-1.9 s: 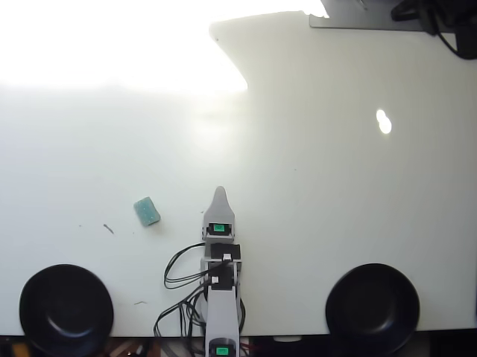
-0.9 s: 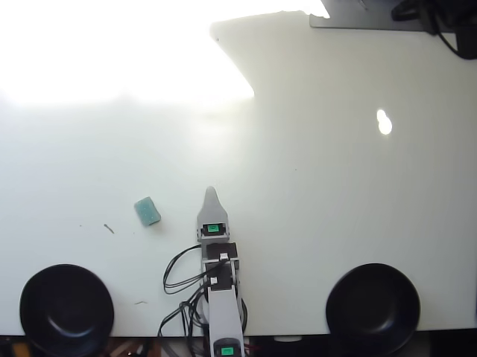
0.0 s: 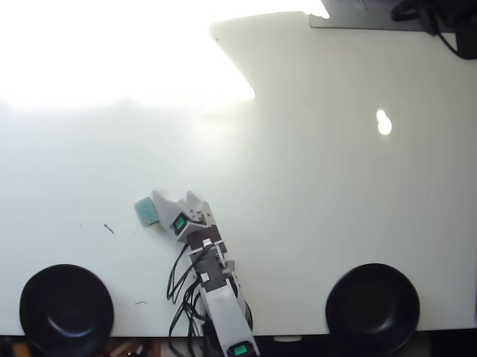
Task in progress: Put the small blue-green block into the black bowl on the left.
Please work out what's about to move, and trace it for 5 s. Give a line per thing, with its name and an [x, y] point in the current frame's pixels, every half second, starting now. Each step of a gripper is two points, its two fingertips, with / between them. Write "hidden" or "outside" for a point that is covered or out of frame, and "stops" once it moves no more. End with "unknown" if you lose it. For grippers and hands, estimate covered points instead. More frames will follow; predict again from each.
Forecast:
small blue-green block: [147, 211] [147, 211] [147, 211] [147, 211] [147, 211] [139, 209] [108, 218] [73, 256] [60, 313] [63, 313] [66, 314]
gripper: [153, 176]/[177, 190] [129, 201]/[163, 199] [129, 218]/[162, 212] [130, 218]/[158, 212] [120, 213]/[145, 207] [132, 210]/[145, 207] [92, 212]/[104, 206] [52, 266]/[61, 255] [46, 328]/[51, 314] [46, 333]/[51, 319] [46, 339]/[53, 317]

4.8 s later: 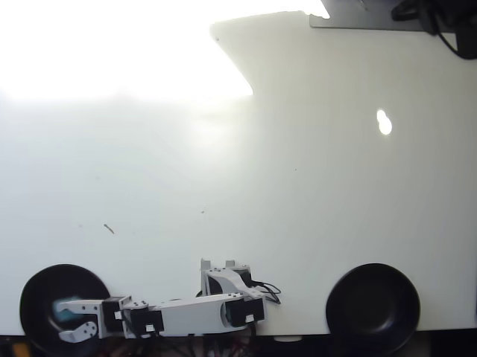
small blue-green block: [68, 309] [63, 320] stops
gripper: [45, 339]/[51, 319] [40, 295]/[53, 277] [85, 202]/[100, 201] [161, 168]/[168, 179] [211, 171]/[211, 188] [214, 181]/[214, 203] stops

